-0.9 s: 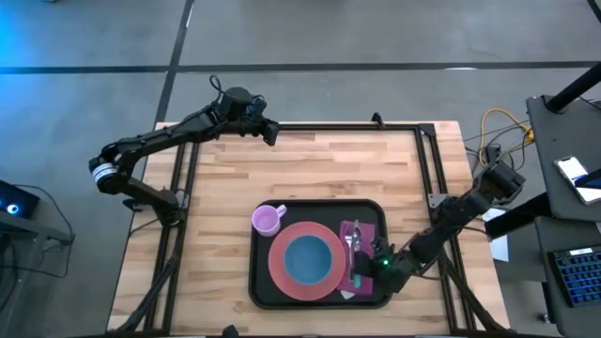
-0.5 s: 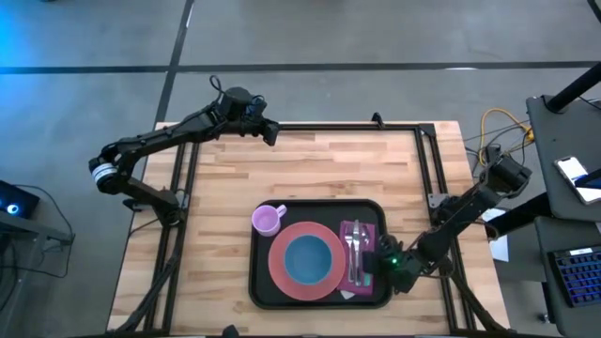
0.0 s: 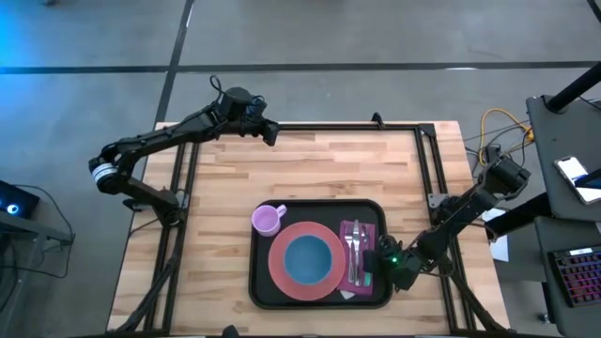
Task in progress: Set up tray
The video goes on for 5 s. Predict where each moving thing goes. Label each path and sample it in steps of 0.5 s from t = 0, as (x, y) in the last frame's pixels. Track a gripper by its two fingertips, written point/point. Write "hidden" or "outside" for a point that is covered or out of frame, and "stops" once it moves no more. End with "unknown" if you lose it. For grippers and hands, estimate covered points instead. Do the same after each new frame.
robot's left gripper: (278, 125)/(281, 128) (278, 125)/(281, 128) (278, 125)/(281, 128) (277, 127)/(281, 129) (281, 131)/(283, 134) (269, 133)/(272, 136) (253, 146)/(252, 151) (241, 167)/(238, 171) (228, 172)/(226, 177) (236, 175)/(234, 179) (233, 201)/(228, 205)
robot's right gripper: (363, 270)/(365, 270) (363, 273)/(368, 274) (370, 275)/(376, 276) (377, 242)/(383, 242) (352, 189)/(353, 188) (365, 138)/(366, 135) (402, 160)/(401, 156) (420, 174)/(419, 170) (415, 195)/(414, 190) (392, 203)/(391, 199) (383, 203)/(382, 199)

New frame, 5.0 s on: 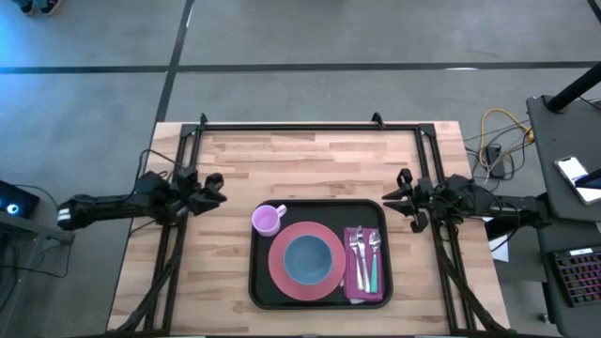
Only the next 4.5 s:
robot's left gripper: (233, 201)/(228, 205) (214, 199)/(208, 203) (233, 203)/(229, 207) (247, 209)/(244, 213) (252, 215)/(251, 218) stops

